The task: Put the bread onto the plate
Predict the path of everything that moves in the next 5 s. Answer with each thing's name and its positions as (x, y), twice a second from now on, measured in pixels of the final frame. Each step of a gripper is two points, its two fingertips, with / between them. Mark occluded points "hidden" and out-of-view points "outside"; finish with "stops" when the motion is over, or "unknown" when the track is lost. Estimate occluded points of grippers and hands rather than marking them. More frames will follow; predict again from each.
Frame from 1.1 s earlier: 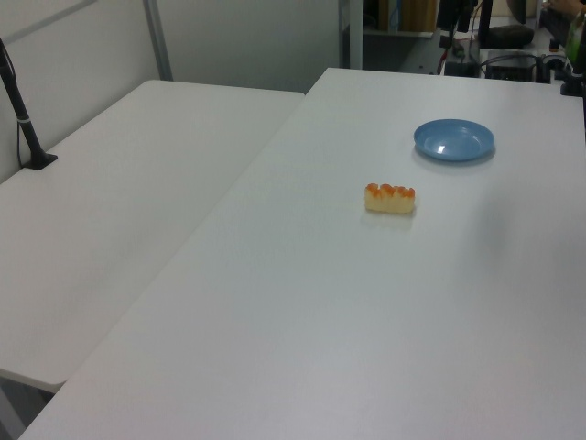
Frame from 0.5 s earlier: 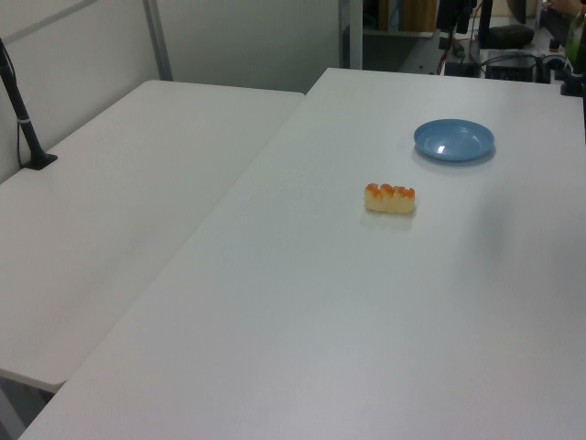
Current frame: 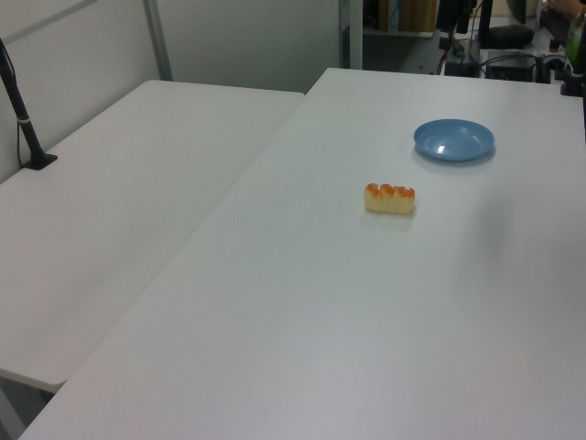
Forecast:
golden bread loaf: (390, 199) (390, 199) (390, 199) (390, 199) (390, 199) (390, 199) (390, 199) (390, 199) (390, 199) (390, 199) (403, 168)
gripper: (461, 34)/(445, 49) (461, 34)/(445, 49) (461, 34)/(445, 49) (460, 34)/(446, 49) (457, 37)/(447, 54) (456, 39)/(453, 56) (451, 72)/(450, 88) (431, 117)/(424, 134) (408, 165)/(398, 185) (400, 185)/(389, 207) (394, 196)/(391, 202)

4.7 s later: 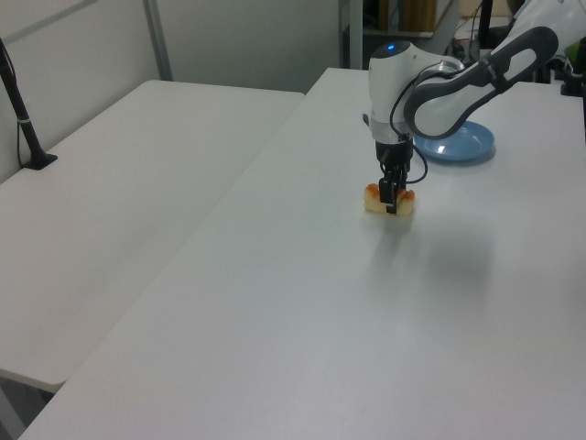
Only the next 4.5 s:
golden bread loaf: (389, 200) (412, 148) (435, 101) (449, 117) (452, 133) stops
gripper: (400, 194)/(391, 212) (398, 170)/(394, 176) (443, 104)/(440, 109) (455, 120)/(455, 125) (457, 127)/(456, 137) (458, 118)/(455, 135) (470, 51)/(456, 62) (466, 25)/(445, 34) (460, 29)/(446, 40) (456, 32)/(444, 45)

